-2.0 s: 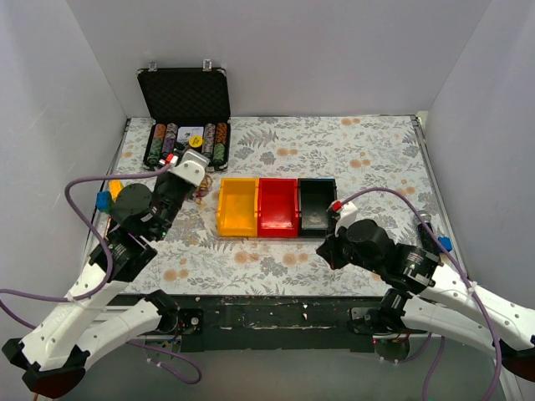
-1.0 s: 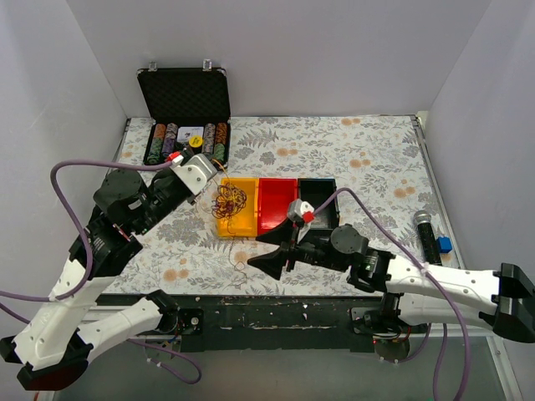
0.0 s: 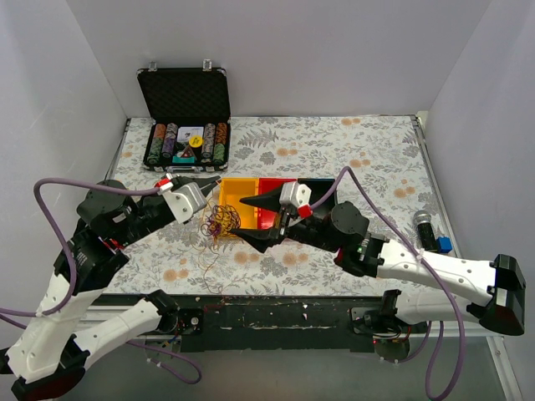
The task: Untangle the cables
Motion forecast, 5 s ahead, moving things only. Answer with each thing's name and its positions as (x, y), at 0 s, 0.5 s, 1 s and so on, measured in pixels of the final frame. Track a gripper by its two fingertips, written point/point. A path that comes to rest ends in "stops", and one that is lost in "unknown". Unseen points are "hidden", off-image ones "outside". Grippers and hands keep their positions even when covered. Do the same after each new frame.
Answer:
yellow cable: (216, 223) (213, 225) (215, 219) (219, 227) (220, 234) (217, 237) (213, 235) (224, 230) (235, 218) (242, 211) (234, 232)
red cable: (216, 248) (208, 243) (211, 235) (216, 244) (217, 252) (215, 256) (209, 254) (227, 253) (245, 241) (256, 232) (250, 244)
purple cable: (222, 221) (215, 223) (219, 217) (226, 227) (226, 235) (220, 240) (213, 236) (238, 235) (272, 216) (304, 200) (310, 214)
purple cable: (220, 222) (214, 224) (218, 219) (224, 228) (224, 236) (219, 241) (211, 237) (233, 236) (251, 219) (259, 207) (241, 229)
robot's left gripper: (221, 177)/(222, 179) (222, 177)/(223, 179) (220, 174)/(221, 176) (218, 175)/(219, 177) (231, 195)/(232, 197) (232, 197)/(232, 199) (231, 196)/(232, 198) (224, 193)/(225, 195) (212, 177)/(213, 179) (197, 198)/(197, 199) (186, 229)/(187, 230)
robot's right gripper: (230, 228)/(239, 201) (224, 226)/(224, 224) (231, 227)/(231, 227) (266, 231)/(268, 227) (240, 244)/(244, 226) (235, 248)/(236, 234) (227, 242)/(227, 242) (258, 237)/(258, 237) (316, 219)/(316, 219) (384, 195)/(384, 195) (428, 187)/(428, 187)

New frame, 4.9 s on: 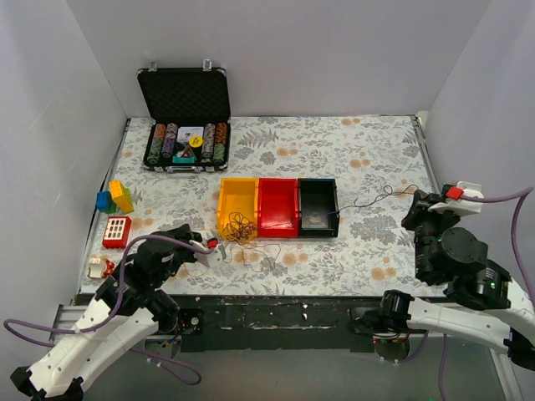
yellow cable: (235, 231) (231, 238) (228, 264) (224, 267) (220, 259) (218, 255) (218, 255) (221, 246) (239, 221) (243, 230) (237, 243)
red cable: (251, 243) (245, 247) (244, 278) (242, 282) (241, 281) (239, 279) (238, 278) (240, 269) (261, 240) (273, 244) (269, 264)
purple cable: (322, 211) (235, 237) (227, 259) (223, 260) (223, 259) (224, 258) (224, 256) (235, 246) (291, 228) (340, 222) (385, 220)
purple cable: (242, 227) (233, 237) (224, 260) (220, 260) (218, 256) (217, 253) (217, 251) (223, 237) (248, 217) (254, 226) (241, 240)
robot's left gripper: (188, 225)/(188, 226) (181, 237)/(181, 238) (190, 228)/(190, 229) (193, 224)/(194, 225) (192, 225)/(192, 226) (196, 224)/(196, 225) (199, 218)/(199, 219) (196, 205)/(197, 206) (193, 204)/(194, 205) (194, 225)/(194, 226) (185, 239)/(185, 240)
robot's right gripper: (418, 189)/(418, 189) (474, 184)/(474, 184) (439, 188)/(439, 188) (277, 239)/(289, 232) (244, 262)/(252, 254) (231, 270)/(238, 258) (227, 259)/(232, 252) (249, 251)/(249, 251) (333, 206)/(333, 206) (395, 197)/(395, 197) (432, 195)/(432, 195)

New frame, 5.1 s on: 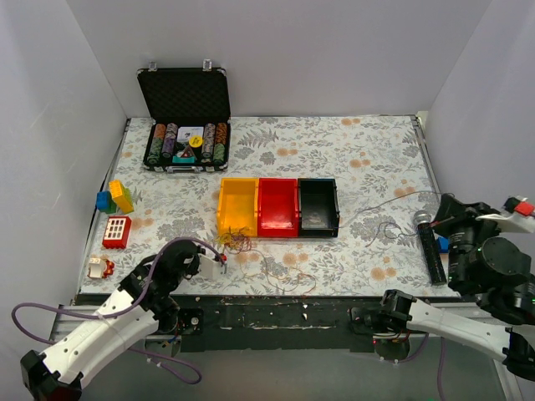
yellow cable: (234, 246) (229, 258) (226, 266) stops
red cable: (266, 265) (259, 280) (259, 291) stops
purple cable: (396, 217) (380, 215) (360, 213) (324, 186) (280, 181) (290, 157) (263, 164) (267, 162) (275, 164) (291, 160) (287, 160)
purple cable: (237, 242) (231, 252) (225, 261) (223, 262) stops
robot's left gripper: (181, 243)/(181, 244) (179, 245)/(179, 247) (195, 223)/(195, 224) (196, 224)/(196, 225) (195, 224)/(195, 225) (193, 225)/(194, 226) stops
robot's right gripper: (445, 194)/(445, 194) (439, 197)/(439, 197) (382, 190)/(382, 190) (341, 170)/(341, 170) (311, 133)/(311, 133) (301, 114)/(301, 114) (278, 129)/(278, 129) (268, 131)/(268, 131) (282, 144)/(282, 144) (301, 121)/(301, 121) (293, 133)/(293, 133)

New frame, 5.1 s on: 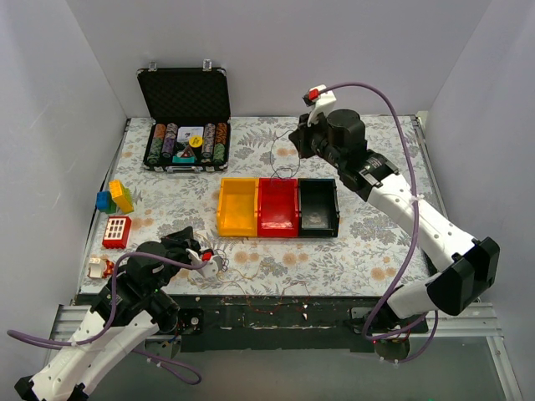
yellow cable: (224, 267) (224, 267) (224, 264) (224, 261) (225, 258) (225, 253) stops
red cable: (262, 292) (262, 291) (261, 288) (261, 285) (260, 282) (260, 279) stops
purple cable: (284, 160) (281, 187) (280, 204) (278, 212) (276, 208) stops
purple cable: (220, 261) (220, 260) (224, 255) (226, 251) (228, 246) stops
robot's left gripper: (192, 227)/(192, 228) (192, 227)/(192, 228) (195, 222)/(196, 223) (198, 215)/(199, 216) (200, 213)/(200, 214) (202, 202)/(203, 203) stops
robot's right gripper: (290, 135)/(290, 135) (290, 149)/(290, 149) (288, 180)/(288, 180) (277, 189)/(283, 187) (273, 180)/(286, 175) (264, 241)/(274, 229) (239, 235)/(243, 226) (230, 233)/(232, 227) (231, 237)/(233, 232) (237, 230)/(240, 224) (234, 232)/(236, 229)

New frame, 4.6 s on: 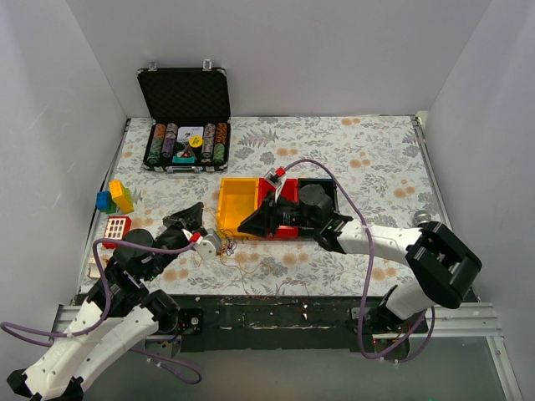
yellow cable: (226, 250) (226, 250) (225, 250) (225, 250) (226, 251) (230, 255) (235, 259) (238, 263) (233, 263) (229, 264) (233, 262)
red cable: (260, 278) (260, 278) (259, 278) (259, 278) (260, 277) (264, 271) (268, 265) (272, 259) stops
purple cable: (227, 242) (227, 242) (226, 244) (225, 245) (234, 240) (284, 216) (334, 191) (379, 167) (391, 159) (400, 161) (435, 142)
robot's left gripper: (202, 203)/(203, 204) (202, 203)/(203, 204) (202, 203)/(203, 204) (202, 203)/(203, 204) (201, 203)/(202, 204) (202, 210)/(203, 211) (195, 239)/(195, 240) (186, 255)/(186, 256) (182, 259)/(182, 260) (175, 267)/(175, 268) (183, 248)/(184, 250)
robot's right gripper: (237, 228)/(240, 224) (233, 232)/(235, 229) (231, 234)/(232, 233) (227, 234)/(227, 234) (236, 227)/(236, 227) (299, 182)/(299, 182) (366, 162)/(366, 162) (432, 128)/(432, 128) (464, 100)/(464, 100) (530, 83)/(530, 83) (505, 96)/(505, 96)

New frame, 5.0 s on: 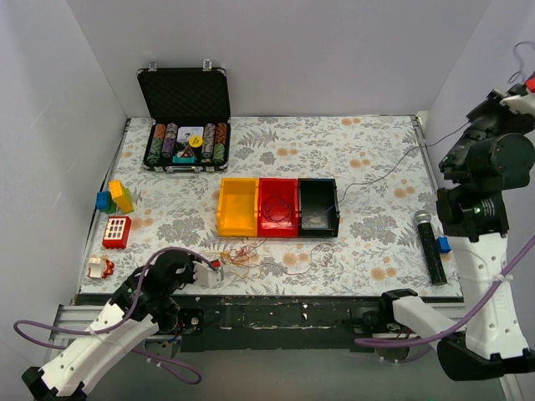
yellow cable: (233, 261) (234, 264) (234, 265) (234, 265) (234, 265) (232, 262) (235, 249) (231, 296) (229, 292) stops
red cable: (273, 257) (271, 259) (270, 259) (270, 259) (270, 259) (267, 257) (271, 240) (251, 265) (252, 255) stops
purple cable: (439, 138) (382, 201) (361, 222) (360, 222) (359, 221) (356, 216) (351, 198) (378, 182) (346, 105) (317, 129) (288, 154)
robot's left gripper: (181, 252)/(181, 254) (193, 233)/(193, 234) (196, 232)/(196, 233) (197, 231)/(197, 232) (197, 230)/(197, 231) (196, 229)/(196, 231) (193, 240)/(193, 241) (193, 243)/(193, 244) (196, 229)/(196, 230) stops
robot's right gripper: (519, 86)/(519, 86) (415, 172)/(419, 174) (345, 181)/(367, 178) (284, 244)/(297, 227) (273, 263)/(283, 248) (278, 245)/(278, 245) (364, 152)/(364, 152) (402, 117)/(402, 117) (361, 46)/(361, 46) (296, 67)/(296, 67) (281, 114)/(281, 114)

